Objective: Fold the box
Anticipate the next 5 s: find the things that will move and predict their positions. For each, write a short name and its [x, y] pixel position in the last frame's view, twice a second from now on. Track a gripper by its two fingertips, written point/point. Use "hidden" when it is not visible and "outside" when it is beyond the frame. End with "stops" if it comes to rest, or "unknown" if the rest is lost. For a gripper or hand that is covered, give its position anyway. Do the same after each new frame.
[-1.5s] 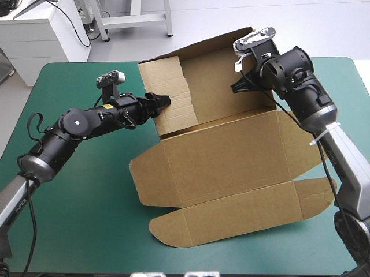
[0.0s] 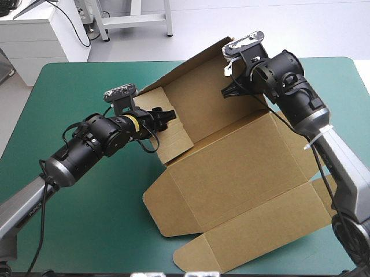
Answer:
brown cardboard box: [235, 161] [230, 156] [226, 155] [221, 159] [214, 183] [213, 185] [212, 185] [212, 185] [212, 185] [218, 184] [266, 158]
left gripper: [160, 117]/[166, 122] [160, 115]/[166, 121] [154, 113]/[159, 117] [147, 113]/[151, 114] [160, 129]/[164, 129] [161, 131]/[165, 131] [163, 104]/[171, 107] [106, 125]/[118, 126] [71, 177]/[81, 177] [63, 207]/[71, 207] [67, 211]/[75, 211]
right gripper: [250, 83]/[254, 81] [248, 80]/[252, 78] [249, 81]/[253, 80] [253, 93]/[257, 92] [256, 130]/[260, 130] [253, 134]/[257, 134] [239, 111]/[263, 109] [248, 121]/[274, 120] [250, 138]/[270, 137] [253, 141]/[264, 140] [303, 112]/[308, 112]

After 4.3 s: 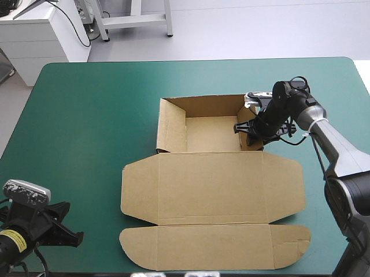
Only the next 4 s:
brown cardboard box: [212, 185] [231, 179] [320, 125] [319, 139] [318, 145] stops
left gripper: [61, 205]/[69, 204] [67, 211]/[74, 211] [69, 212]/[76, 211] [69, 212]/[76, 211] [70, 212]/[77, 212] [71, 212]/[77, 212] [71, 212]/[77, 212] [68, 217]/[75, 218] [62, 222]/[68, 224]
right gripper: [250, 144]/[265, 143] [264, 133]/[268, 132] [364, 81]/[369, 81] outside [356, 122]/[369, 126] [357, 101]/[369, 106] [332, 105]/[341, 106] [318, 171]/[324, 170] [318, 210]/[324, 208]

